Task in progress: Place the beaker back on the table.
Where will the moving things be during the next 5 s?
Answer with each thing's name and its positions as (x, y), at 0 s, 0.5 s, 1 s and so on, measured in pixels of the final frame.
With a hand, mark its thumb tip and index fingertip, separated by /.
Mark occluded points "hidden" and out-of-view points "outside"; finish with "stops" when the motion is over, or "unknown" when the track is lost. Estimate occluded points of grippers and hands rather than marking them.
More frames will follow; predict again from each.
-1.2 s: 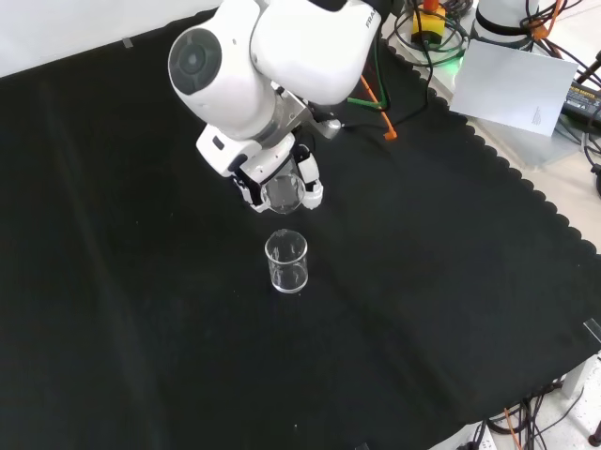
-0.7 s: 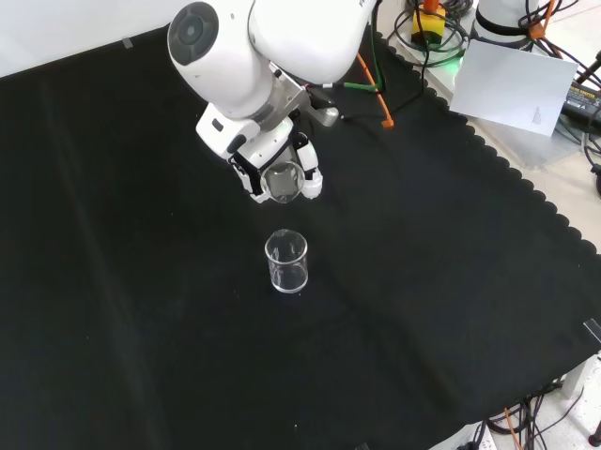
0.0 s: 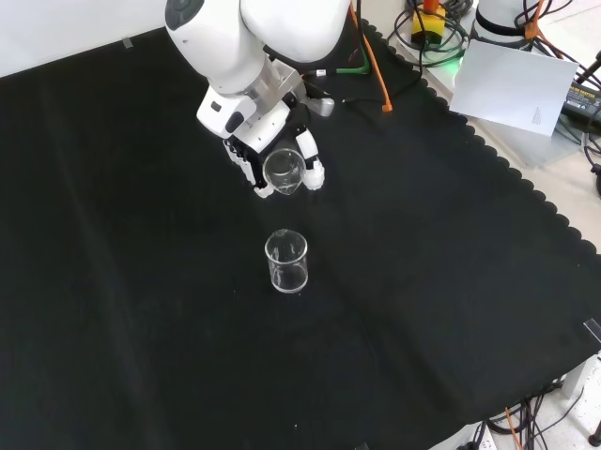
clear glass beaker: (284, 172) (283, 172) (276, 172) (269, 180) (263, 187) (263, 192) (264, 197) (264, 198) (268, 201) (258, 206) (257, 207)
white and black robot hand: (311, 184)/(268, 193) (310, 186)/(268, 196) (303, 188)/(261, 199) (297, 194)/(254, 206) (292, 199)/(249, 211) (291, 203)/(248, 214) (291, 207)/(249, 217) (292, 208)/(249, 219) (295, 210)/(253, 222) (286, 207)/(231, 221) (288, 199)/(220, 213)

